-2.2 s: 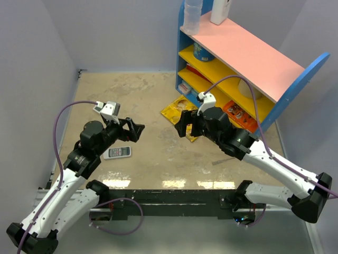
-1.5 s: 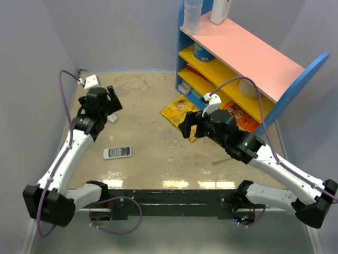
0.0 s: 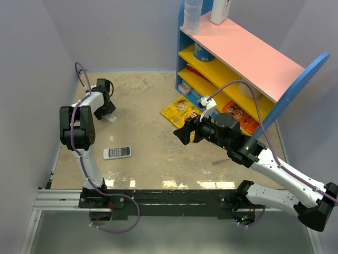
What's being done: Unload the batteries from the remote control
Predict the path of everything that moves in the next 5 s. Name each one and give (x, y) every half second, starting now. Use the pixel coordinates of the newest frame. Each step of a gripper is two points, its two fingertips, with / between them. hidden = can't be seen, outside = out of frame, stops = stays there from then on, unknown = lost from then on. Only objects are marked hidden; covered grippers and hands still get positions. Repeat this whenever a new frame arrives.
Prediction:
slim white remote control: (105, 114) (112, 113) (130, 111) (144, 114) (147, 117) (148, 119) (149, 122) (152, 121) (153, 121) (149, 122) (145, 123)
narrow white battery cover: hidden hidden (132, 121) (145, 126) (147, 129) (149, 132) (152, 134) (156, 133) (157, 132) (153, 132) (150, 133)
robot's left gripper: (101, 119)/(109, 113) (108, 121)/(114, 118) (129, 115)/(133, 112) (145, 118)/(146, 118) (149, 121)/(148, 120) (151, 122)/(149, 119) (149, 117)/(149, 118) (146, 113)/(152, 112) (151, 118)/(156, 116) (152, 118)/(154, 117) (144, 120)/(146, 120)
robot's right gripper: (174, 131)/(187, 124) (174, 129)/(186, 122) (155, 132)/(166, 126) (145, 133)/(151, 127) (144, 131)/(147, 126) (145, 131)/(148, 129) (149, 133)/(152, 131) (154, 132)/(159, 129) (154, 132)/(160, 128) (153, 134)/(162, 129) (149, 128)/(160, 127)

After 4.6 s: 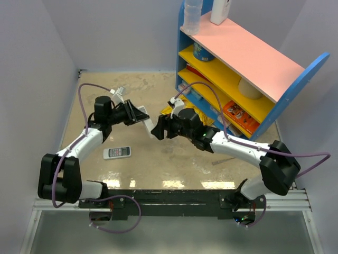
robot's right gripper: (152, 131)/(163, 127) (147, 130)/(157, 129) (145, 129)/(152, 129) (148, 129)/(152, 130) (150, 132)/(152, 132) (149, 132)/(153, 134) (147, 129)/(149, 130) (149, 133)/(151, 134) (151, 137)/(153, 137) (153, 141)/(158, 143) (149, 129)/(155, 132)

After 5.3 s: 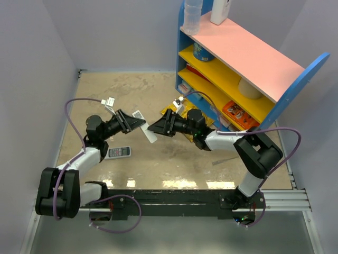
narrow white battery cover: (151, 137) (151, 137) (152, 140) (151, 140) (151, 138) (151, 136) (152, 138) (154, 141) (153, 145) (153, 168) (153, 170)
robot's left gripper: (144, 121)/(145, 121) (144, 121)/(145, 120) (145, 123)/(146, 123) (144, 123)/(145, 123) (144, 122)/(145, 121) (144, 120)/(145, 120) (144, 121)/(145, 120) (146, 124)/(147, 123) (142, 122)/(144, 121) (142, 123)/(144, 122) (145, 128)/(149, 126)
robot's right gripper: (148, 128)/(154, 130) (148, 129)/(150, 131) (149, 133)/(151, 133) (151, 138)/(153, 138) (149, 137)/(155, 139) (147, 130)/(151, 133) (148, 133)/(150, 134) (151, 136)/(153, 137) (157, 138)/(159, 139) (157, 139)/(161, 141) (160, 137)/(165, 138)

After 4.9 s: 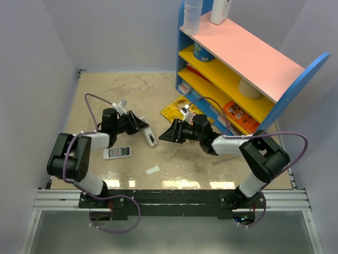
slim white remote control: (148, 132) (147, 132) (148, 131) hidden hidden hidden hidden (152, 135) (149, 140) hidden hidden
robot's left gripper: (146, 127)/(148, 125) (140, 128)/(147, 124) (122, 134)/(131, 126) (109, 138)/(116, 129) (106, 144)/(113, 135) (105, 147)/(112, 138) (106, 150)/(113, 140) (104, 154)/(112, 141) (106, 158)/(113, 143) (98, 154)/(105, 140) (91, 153)/(100, 140)
robot's right gripper: (159, 138)/(164, 138) (162, 137)/(167, 138) (162, 137)/(168, 137) (147, 129)/(155, 126) (148, 138)/(152, 136) (143, 144)/(148, 141) (145, 143)/(148, 141) (155, 142)/(157, 140) (148, 152)/(155, 146) (132, 151)/(141, 139) (126, 157)/(129, 143)

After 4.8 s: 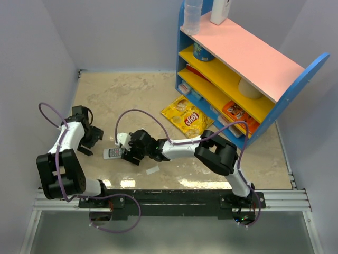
wide white remote with grey keypad: (117, 152) (116, 152) (115, 155) (115, 155) (117, 155) (124, 145) (124, 144) (124, 145) hidden (132, 133) (143, 137)
short white battery cover: hidden hidden hidden hidden hidden hidden hidden hidden hidden (123, 130) (135, 132)
robot's left gripper: (92, 154)/(100, 140) (92, 152)/(101, 139) (94, 152)/(103, 141) (95, 151)/(105, 141) (95, 147)/(105, 137) (101, 144)/(111, 135) (113, 146)/(117, 140) (117, 142)/(119, 139) (117, 143)/(118, 141) (107, 129)/(115, 121) (120, 125)/(130, 122)
robot's right gripper: (129, 159)/(133, 145) (125, 156)/(126, 143) (125, 159)/(125, 148) (124, 161)/(123, 148) (124, 159)/(123, 149) (132, 149)/(135, 141) (130, 150)/(134, 143) (128, 153)/(132, 143) (129, 148)/(131, 145) (131, 143)/(133, 140) (149, 132)/(150, 131)

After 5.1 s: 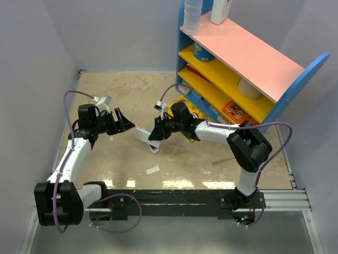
wide white remote with grey keypad: (147, 138) (147, 139) (150, 133) (152, 134) (155, 135) (161, 136) (166, 137) (166, 145) stops
short white battery cover: (139, 133) (139, 136) (141, 128) (140, 128) (139, 126) (129, 135) (126, 138) stops
robot's left gripper: (124, 128)/(134, 125) (130, 130)/(139, 129) (133, 130)/(140, 129) (139, 131)/(140, 130) (138, 129)/(139, 128) (134, 132)/(134, 132) (123, 132)/(131, 129) (123, 132)/(133, 128) (125, 131)/(135, 128) stops
robot's right gripper: (149, 138)/(151, 137) (150, 139)/(151, 138) (151, 134)/(152, 134) (153, 136)/(154, 136) (157, 136)/(158, 136) (161, 136)/(163, 136) (168, 138)/(170, 138) (167, 143)/(172, 145) (188, 140)/(196, 144) (214, 152)/(221, 157) (216, 157)/(222, 163)

